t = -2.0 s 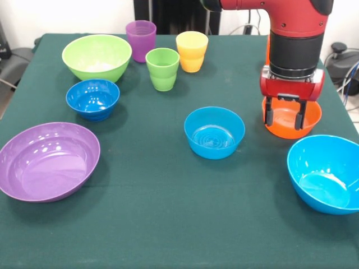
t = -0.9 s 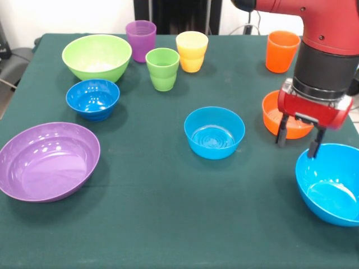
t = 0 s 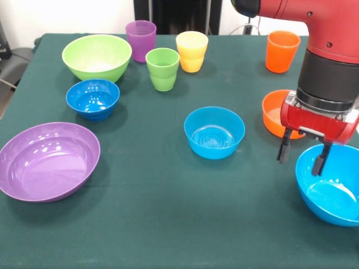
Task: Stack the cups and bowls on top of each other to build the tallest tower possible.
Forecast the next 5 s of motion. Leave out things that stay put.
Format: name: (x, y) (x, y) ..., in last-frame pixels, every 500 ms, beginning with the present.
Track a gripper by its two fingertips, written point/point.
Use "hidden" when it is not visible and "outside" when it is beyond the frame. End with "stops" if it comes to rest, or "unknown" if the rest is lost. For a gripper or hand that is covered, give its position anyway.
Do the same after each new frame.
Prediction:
large light blue bowl: (340, 185) (340, 185) (332, 184) (317, 181) (323, 188) (335, 196) (353, 207) (358, 212) (358, 207) (353, 177) (334, 138)
gripper: (314, 174)/(288, 164) (309, 181)/(284, 171) (297, 191)/(275, 181) (288, 193)/(266, 184) (287, 195)/(279, 191) (291, 195)/(286, 193) (316, 191)/(316, 191) (334, 185)/(334, 185) (335, 179)/(335, 179) (327, 150)/(327, 150) (306, 99)/(306, 99)

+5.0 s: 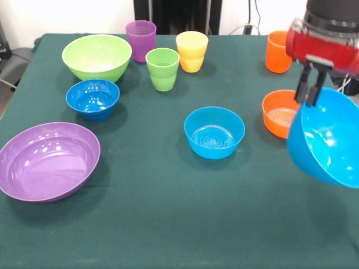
large light blue bowl: (334, 138) (312, 95) (278, 58) (231, 44) (215, 52) (228, 57) (236, 66) (239, 82) (238, 95) (235, 99) (226, 107)
gripper: (305, 98)/(305, 98) (285, 57)/(285, 57) (247, 14)/(247, 14) (206, 6)/(206, 6) (189, 17)/(189, 17) (202, 22)/(202, 22) (211, 27)/(211, 27) (214, 50)/(214, 50) (214, 65)/(214, 65) (211, 70)/(211, 70) (197, 80)/(197, 80)

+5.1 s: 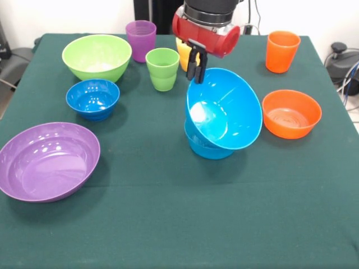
large light blue bowl: (224, 109) (224, 114) (234, 118) (240, 124) (238, 125) (237, 124) (228, 122) (215, 119) (219, 119) stops
translucent blue bowl: (214, 132) (218, 133) (221, 134) (225, 137) (224, 137) (224, 137) (221, 137) (215, 135) stops
gripper: (195, 81)/(195, 81) (197, 86)/(197, 86) (207, 89)/(207, 89) (211, 97)/(211, 97) (204, 101)/(204, 101) (202, 102)/(202, 102) (199, 101)/(199, 101) (203, 102)/(194, 98) (207, 104)/(188, 96) (209, 104)/(190, 96) (220, 91)/(199, 84)

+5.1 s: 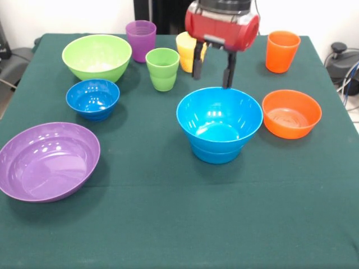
gripper: (226, 85)/(204, 78) (253, 65)/(228, 59) (289, 63)/(262, 57) (292, 62)/(264, 57) (282, 62)/(255, 56) (214, 70)/(190, 62) (148, 83)/(129, 73) (135, 93)/(117, 83) (147, 103)/(130, 94) (154, 107)/(136, 99) (143, 103)/(125, 94)

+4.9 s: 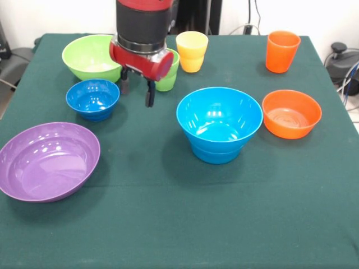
gripper: (147, 105)/(129, 97) (133, 96)/(114, 87) (128, 100)/(110, 91) (130, 108)/(112, 100) (129, 115)/(112, 106) (124, 117)/(107, 108) (119, 113)/(102, 104) (117, 110)/(100, 101) (118, 116)/(101, 107) (123, 118)/(107, 110) (111, 113)/(110, 113)

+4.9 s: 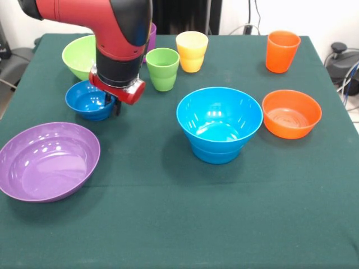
small dark blue bowl: (92, 99) (82, 100) (84, 100) (96, 91) (117, 66) (169, 58) (223, 67) (259, 81) (248, 90) (224, 92) (209, 89)
gripper: (119, 116)/(110, 111) (104, 113)/(104, 113) (104, 113)/(104, 113) (115, 108)/(115, 108) (134, 85)/(134, 85) (183, 68)/(183, 68) (245, 74)/(245, 74) (291, 88)/(291, 88) (288, 99)/(288, 99) (255, 106)/(255, 106) (233, 102)/(233, 102)

